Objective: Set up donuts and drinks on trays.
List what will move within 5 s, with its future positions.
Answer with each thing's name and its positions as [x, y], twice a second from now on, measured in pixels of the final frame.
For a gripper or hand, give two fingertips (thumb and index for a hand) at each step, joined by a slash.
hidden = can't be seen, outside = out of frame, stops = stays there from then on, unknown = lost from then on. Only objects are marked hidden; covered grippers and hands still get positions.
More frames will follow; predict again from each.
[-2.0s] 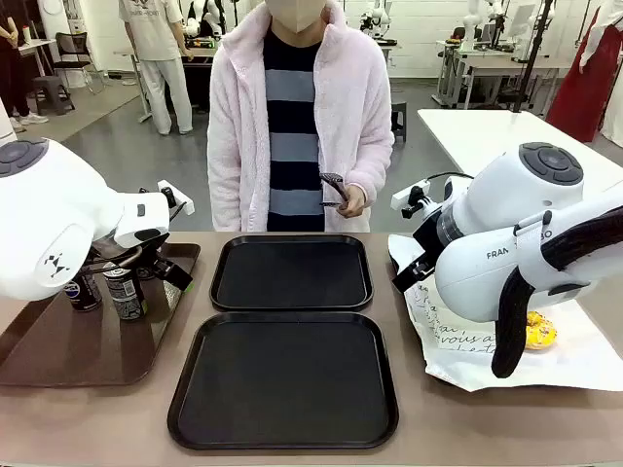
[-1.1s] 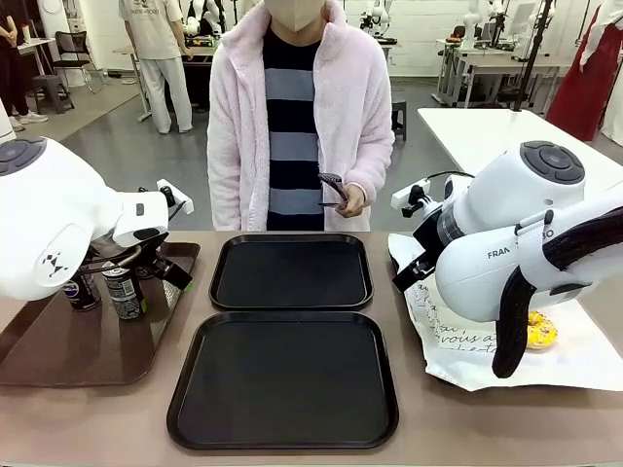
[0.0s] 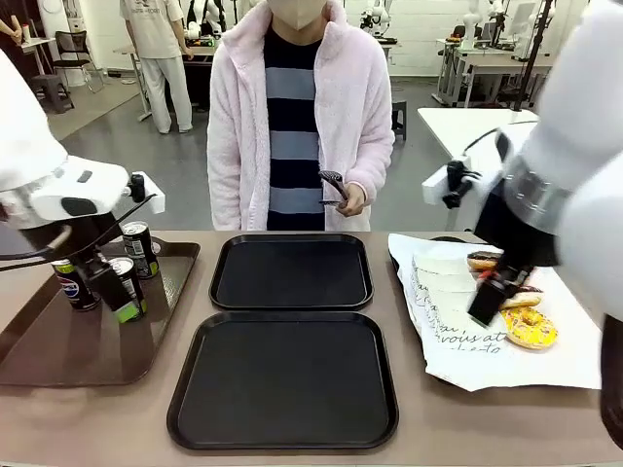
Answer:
chocolate glazed donut: [491, 262] [491, 262] [491, 262] [491, 262] [491, 262] [491, 262] [491, 262] [489, 262] [484, 247] [477, 224] [462, 202]
printed paper donut holder: [441, 273] [441, 273] [441, 273] [441, 273] [441, 273] [441, 273] [441, 273] [441, 273] [441, 273] [441, 273] [432, 263]
metal tongs: [337, 191] [335, 191] [335, 192] [337, 194] [340, 195] [364, 197] [465, 197] [508, 220] [503, 225] [475, 214] [451, 203]
hand on the left: outside outside outside outside outside outside outside outside outside [376, 216]/[381, 230] [394, 226]/[395, 240]
hand on the right: [345, 191]/[338, 209] [343, 191]/[336, 209] [343, 192]/[336, 211] [345, 194]/[336, 213] [347, 195]/[339, 215] [371, 194]/[369, 214] [462, 187]/[478, 203] [507, 205]/[527, 217] [500, 212]/[519, 219] [466, 208]/[483, 211] [440, 200]/[455, 204]
robot's left gripper: [133, 313]/[109, 282] [127, 302]/[101, 272] [89, 243]/[79, 250] [21, 244]/[31, 275] outside outside outside outside outside outside outside
robot's right gripper: [514, 276]/[476, 318] [511, 274]/[472, 314] [621, 242]/[592, 226] outside outside outside outside stops

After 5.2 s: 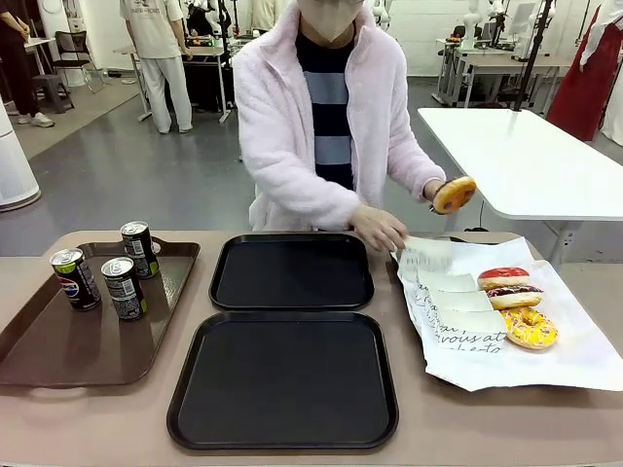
chocolate glazed donut: [455, 195] [366, 181] [295, 196] [292, 218] [311, 238] [320, 255] [329, 271] stops
printed paper donut holder: [425, 256] [292, 229] [281, 226] [294, 236] [314, 254] [323, 268] [332, 282] stops
metal tongs: [443, 199] [391, 189] [336, 196] [343, 192] [371, 182] [357, 187] [343, 193] [340, 194] [340, 194] [388, 199] [482, 223]
hand on the left: [407, 233]/[404, 246] [274, 209]/[277, 228] [262, 205]/[266, 224] [272, 214]/[278, 233] [293, 234]/[298, 252] [265, 221]/[268, 235] [237, 207]/[238, 217] [232, 203]/[232, 213] [233, 202]/[233, 212] [245, 201]/[246, 210] [258, 200]/[259, 209]
hand on the right: [432, 196]/[446, 201] [399, 183]/[399, 203] [355, 189]/[351, 205] [356, 188]/[352, 205] [372, 185]/[371, 205] [359, 190]/[356, 210] [345, 195]/[341, 215] [344, 197]/[338, 217] [345, 198]/[339, 218] [390, 200]/[395, 216] [476, 215]/[498, 227]
robot's left gripper: outside [24, 239]/outside [81, 230]/[35, 231] [81, 235]/[35, 235] [81, 234]/[35, 233] [86, 257]/[47, 248] [91, 272]/[51, 266] [93, 271]/[52, 266] [94, 273]/[53, 269] [91, 275]/[71, 274] [85, 274]/[78, 274]

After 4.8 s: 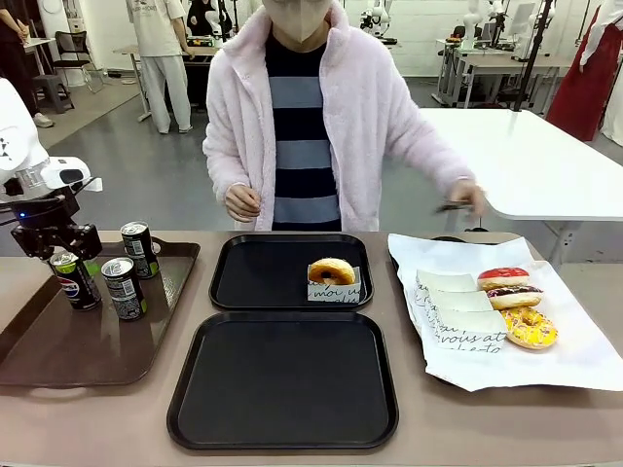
black Pepsi can: [75, 279] [77, 279] [30, 229] [1, 188] [1, 189] [66, 171] [165, 187] [219, 214] [140, 242] [116, 247] [124, 244]
red glazed donut: [503, 279] [503, 279] [498, 259] [481, 217] [457, 187] [399, 164] [322, 180] [296, 191] [316, 231] [340, 357] [341, 388]
printed paper donut holder: [447, 290] [447, 290] [447, 290] [444, 286] [437, 276] [339, 222] [300, 209] [296, 206] [316, 251] [337, 370] [338, 397]
metal tongs: [457, 205] [520, 250] [506, 237] [478, 211] [453, 190] [414, 173] [359, 180] [345, 175] [378, 169] [400, 174] [388, 177]
hand on the left: [258, 200]/[259, 210] [259, 198]/[259, 208] [300, 205]/[300, 216] [370, 224]/[371, 238] [406, 248]/[407, 267] [317, 209]/[319, 222] [276, 193]/[281, 205] [271, 191]/[277, 203] [287, 234]/[291, 251] [311, 342]/[308, 372] [279, 272]/[277, 288]
hand on the right: [453, 201]/[473, 214] [511, 236]/[534, 246] [498, 225]/[518, 232] [471, 202]/[487, 209] [445, 188]/[458, 199] [419, 176]/[418, 193] [378, 175]/[371, 192] [368, 174]/[361, 190] [388, 175]/[382, 194] [395, 174]/[396, 194] [388, 178]/[386, 198]
robot's left gripper: [96, 273]/[65, 271] [93, 273]/[68, 271] [37, 216]/[6, 211] [1, 172]/outside [4, 172]/outside [79, 162]/[47, 157] [191, 180]/[164, 175] [242, 211]/[218, 206] [149, 234]/[131, 224] [124, 244]/[107, 231] [130, 241]/[112, 228]

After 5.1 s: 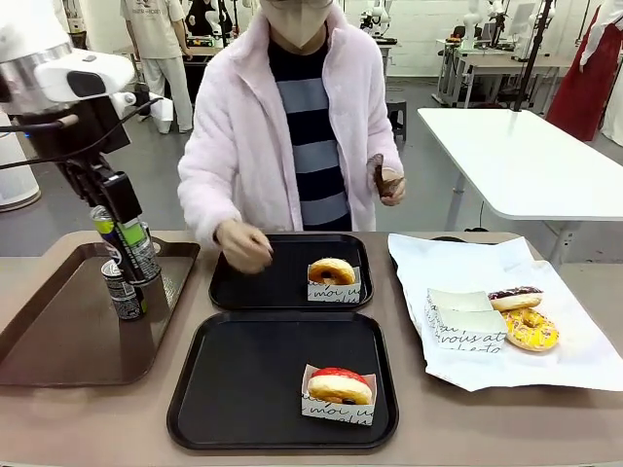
black Pepsi can: [127, 243] [196, 239] [230, 240] [243, 256] [247, 271] stops
chocolate sprinkled donut: [515, 299] [515, 299] [515, 299] [515, 299] [515, 299] [515, 299] [511, 282] [506, 260] [466, 220] [452, 185] [448, 173]
printed paper donut holder: [458, 309] [458, 309] [458, 309] [458, 309] [458, 309] [458, 309] [458, 309] [458, 309] [458, 309] [458, 309] [447, 280]
metal tongs: [384, 177] [342, 181] [341, 182] [363, 190] [443, 211] [543, 239] [549, 238] [532, 229] [462, 215] [438, 200] [434, 194]
hand on the left: [270, 248]/[269, 261] [243, 179]/[244, 189] outside outside outside outside outside [270, 177]/[270, 188] [312, 190]/[313, 200] [419, 257]/[408, 272] [432, 253]/[425, 273]
hand on the right: [386, 179]/[383, 199] [350, 187]/[346, 205] [350, 187]/[345, 206] [370, 192]/[371, 210] [445, 203]/[464, 217] [542, 222]/[567, 236] [547, 223]/[571, 236] [529, 219]/[552, 231] [453, 207]/[468, 216] [424, 198]/[431, 212] [421, 194]/[425, 211]
robot's left gripper: [136, 240]/[118, 228] [205, 235]/[185, 226] [243, 238]/[222, 229] [257, 257]/[238, 249] [265, 270]/[237, 257] [267, 263]/[236, 249] [266, 257]/[235, 241] [239, 230]/[205, 212] [232, 231]/[198, 212] [138, 254]/[97, 239] [113, 251]/[56, 246]

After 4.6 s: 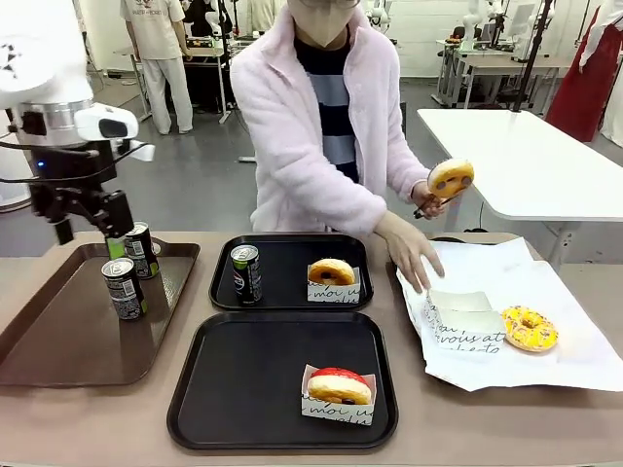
black Pepsi can: [125, 289] [125, 289] [125, 289] [125, 289] [125, 289] [125, 289] [125, 289] [125, 290] [117, 295] [77, 267] [58, 261]
chocolate sprinkled donut: [451, 179] [448, 171] [401, 171] [325, 175] [289, 184] [278, 193] [300, 217] [326, 239] [330, 243] stops
printed paper donut holder: [458, 309] [444, 273] [393, 242] [318, 216] [287, 205] [281, 207] [304, 230] [327, 250] stops
metal tongs: [436, 197] [434, 193] [405, 187] [358, 181] [334, 181] [349, 175] [381, 176] [387, 177] [369, 180] [367, 186] [430, 216]
hand on the left: [443, 273]/[429, 289] [429, 248]/[424, 270] [377, 223]/[377, 243] [300, 198]/[301, 212] [266, 188]/[269, 199] [258, 189]/[261, 201] [280, 214]/[286, 227] [294, 226]/[295, 238] [246, 193]/[247, 203] [235, 185]/[236, 195] [245, 185]/[245, 195]
hand on the right: [422, 197]/[426, 212] [421, 194]/[424, 211] [402, 188]/[402, 204] [372, 179]/[367, 194] [354, 175]/[347, 189] [363, 180]/[356, 196] [380, 185]/[376, 202] [380, 183]/[378, 202] [365, 186]/[362, 205] [363, 190]/[361, 208] [408, 200]/[424, 215]
robot's left gripper: [121, 256]/[77, 243] [116, 250]/[59, 247] [118, 250]/[61, 247] [121, 254]/[64, 252] [133, 268]/[82, 269] [146, 274]/[99, 274] [143, 280]/[119, 280] [134, 280]/[128, 280] [138, 283]/[110, 281] [104, 260]/[74, 252] [81, 251]/[50, 242]

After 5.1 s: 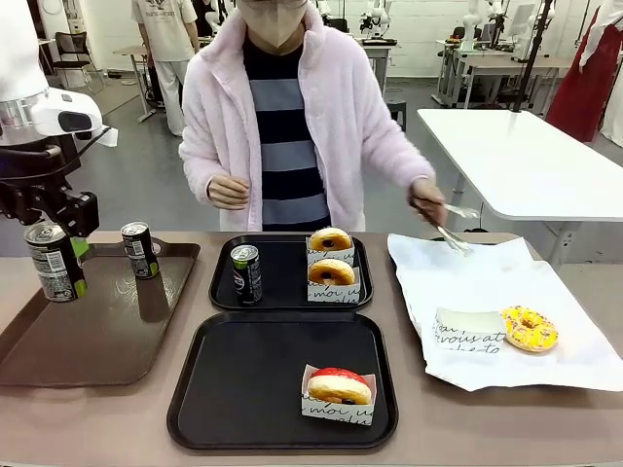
black Pepsi can: [56, 262] [82, 258] [193, 233] [270, 258] [281, 270] [251, 295] [179, 313] [169, 318] [192, 310] [175, 323] [146, 342]
yellow sprinkled donut: [530, 329] [530, 329] [530, 333] [486, 239] [453, 197] [453, 188] [449, 177] [371, 154] [310, 172] [312, 227] [327, 289]
printed paper donut holder: [470, 331] [470, 331] [470, 331] [470, 331] [470, 331] [470, 331] [445, 251] [331, 207] [301, 197] [312, 243] [326, 301]
metal tongs: [446, 223] [503, 266] [518, 283] [466, 226] [428, 197] [425, 192] [426, 184] [386, 163] [353, 167] [371, 161] [401, 150]
hand on the left: [247, 185]/[247, 195] [254, 178]/[254, 189] [257, 176]/[257, 186] [283, 176]/[282, 186] [384, 220]/[378, 243] [459, 326]/[446, 336] [425, 243]/[421, 260] [306, 198]/[311, 212] [276, 188]/[283, 200] [289, 228]/[292, 246] [305, 279]/[303, 305]
hand on the right: [419, 202]/[440, 217] [479, 247]/[502, 252] [494, 263]/[515, 270] [443, 216]/[463, 223] [412, 194]/[422, 205] [409, 188]/[420, 199] [409, 182]/[420, 197] [395, 172]/[394, 186] [375, 165]/[368, 180] [387, 160]/[381, 176] [408, 155]/[404, 172]
robot's left gripper: [82, 252]/[51, 243] [88, 251]/[57, 243] [213, 220]/[186, 217] [288, 246]/[262, 239] [302, 260]/[277, 251] [267, 288]/[245, 275] [187, 305]/[167, 287] [193, 308]/[173, 290] [211, 303]/[190, 285] [255, 300]/[232, 286] [223, 332]/[207, 313]

